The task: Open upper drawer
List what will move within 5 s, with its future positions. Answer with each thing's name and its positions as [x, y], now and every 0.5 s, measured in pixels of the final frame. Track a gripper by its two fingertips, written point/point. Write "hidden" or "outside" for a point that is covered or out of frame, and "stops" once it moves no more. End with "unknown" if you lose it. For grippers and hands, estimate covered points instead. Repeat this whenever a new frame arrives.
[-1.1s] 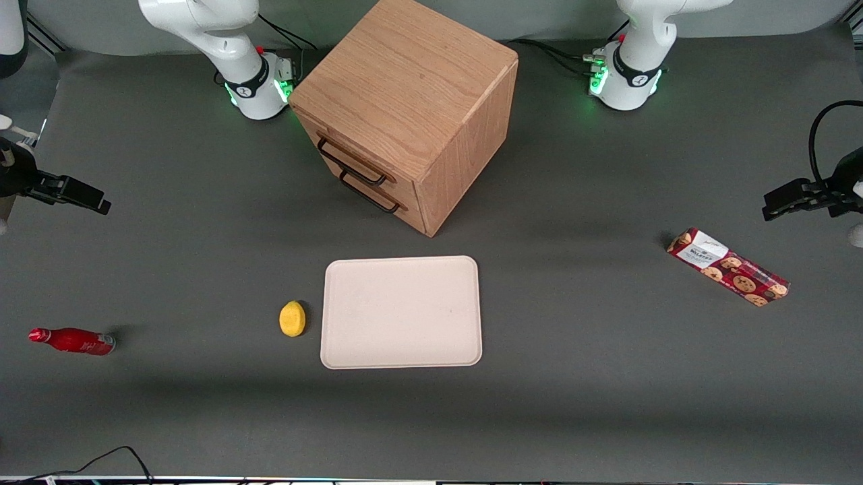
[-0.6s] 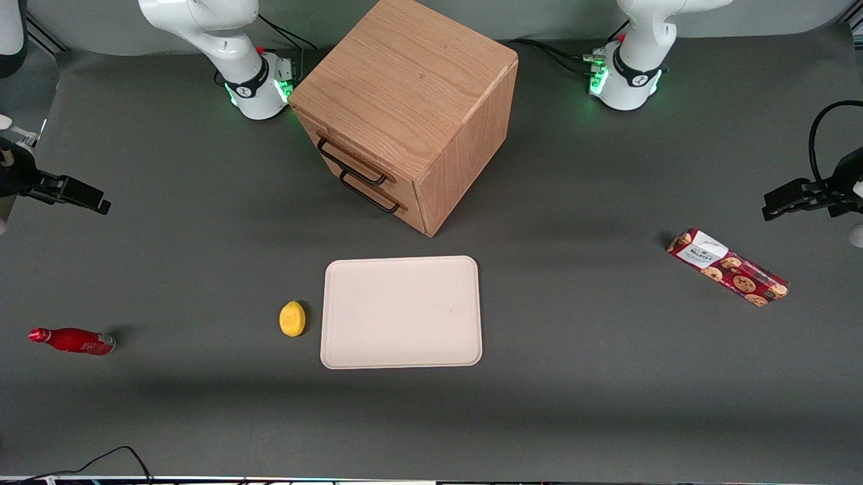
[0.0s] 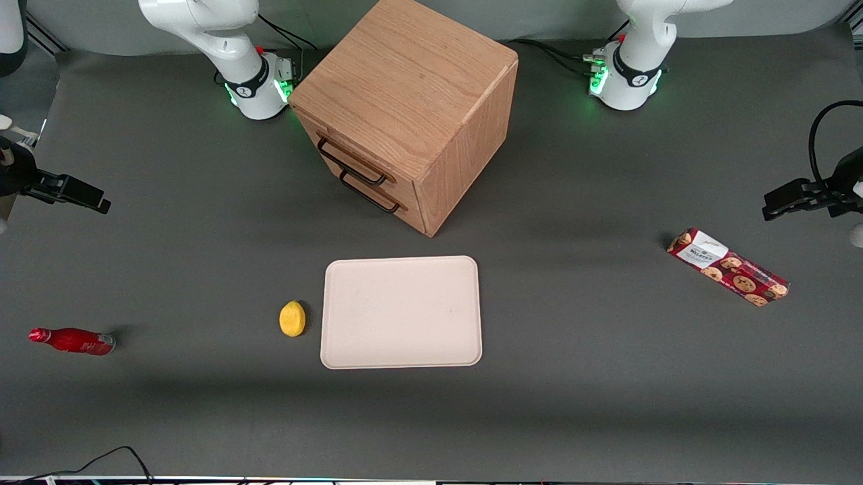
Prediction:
wooden upper drawer with black handle: [398, 113] [398, 113] [398, 113] [398, 113] [398, 113] [398, 113] [398, 113] [398, 113] [398, 113] [390, 122] [382, 132]
gripper: [59, 199]/[107, 208] [102, 190]/[154, 192] [172, 162]/[226, 153] [235, 146]/[285, 125] [255, 173]/[299, 147] [282, 176]/[323, 149] [297, 195]/[333, 167] [317, 194]/[350, 168] [324, 194]/[355, 168] [325, 198]/[356, 172] [316, 209]/[344, 181]

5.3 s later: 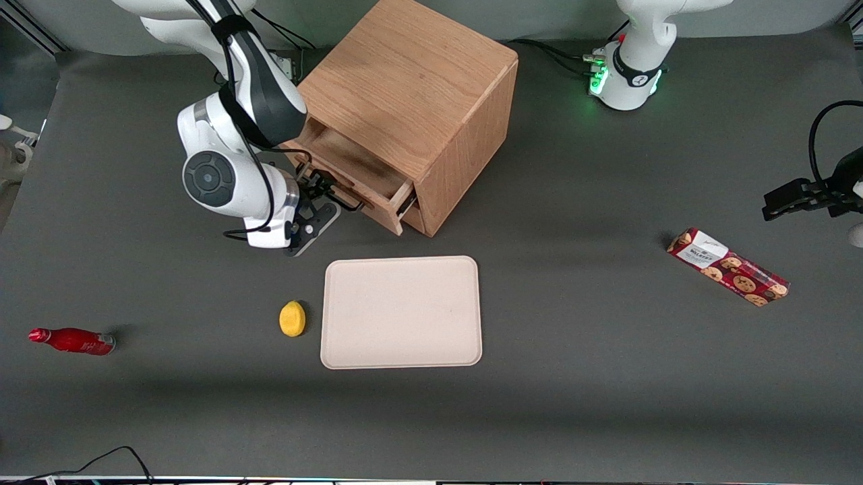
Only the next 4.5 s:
wooden upper drawer with black handle: [378, 137] [362, 156] [343, 179] [329, 195] [324, 202] stops
gripper: [301, 220]/[330, 191] [283, 242]/[311, 211] [262, 269]/[290, 237] [248, 289]/[275, 255] [240, 295]/[268, 262] [227, 298]/[258, 262] [164, 240]/[211, 220] [127, 197]/[175, 199] [88, 183]/[134, 189] [82, 206]/[127, 214]

